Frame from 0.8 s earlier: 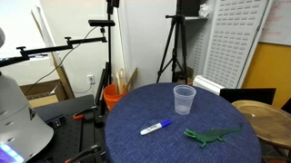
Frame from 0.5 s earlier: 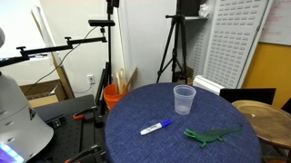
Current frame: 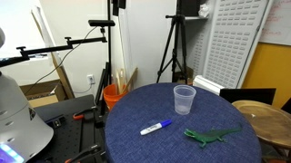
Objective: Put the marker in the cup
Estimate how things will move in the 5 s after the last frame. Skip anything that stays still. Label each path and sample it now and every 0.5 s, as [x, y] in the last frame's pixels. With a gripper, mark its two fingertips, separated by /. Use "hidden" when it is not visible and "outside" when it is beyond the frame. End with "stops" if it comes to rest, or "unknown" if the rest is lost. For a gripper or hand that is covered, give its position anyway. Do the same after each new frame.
white marker with blue cap: [156, 127] [156, 127] [156, 127] [156, 127] [156, 127] [156, 127] [156, 127] [156, 127] [158, 129] [160, 130] [153, 115]
gripper: [123, 9]/[116, 16] [141, 29]/[130, 32] [150, 52]/[135, 51] [158, 87]/[141, 79] [163, 113]/[147, 101] [160, 132]/[146, 119] [159, 135]/[146, 122] [163, 136]/[151, 124] [161, 135]/[157, 130] [161, 133]/[158, 131] [157, 120]/[155, 117]

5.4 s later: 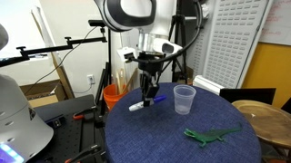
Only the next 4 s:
white marker with blue cap: [147, 103] [153, 80] [169, 72] [187, 72] [193, 75] [193, 79] [191, 85] [188, 92] [186, 99]
gripper: [147, 106]/[145, 103] [153, 83]/[151, 81] [169, 75]/[166, 74] [188, 75]/[184, 74] [194, 78]/[191, 77] [193, 82]/[190, 81] [196, 84]/[187, 82] [191, 84]/[178, 79] [173, 82]/[162, 77]

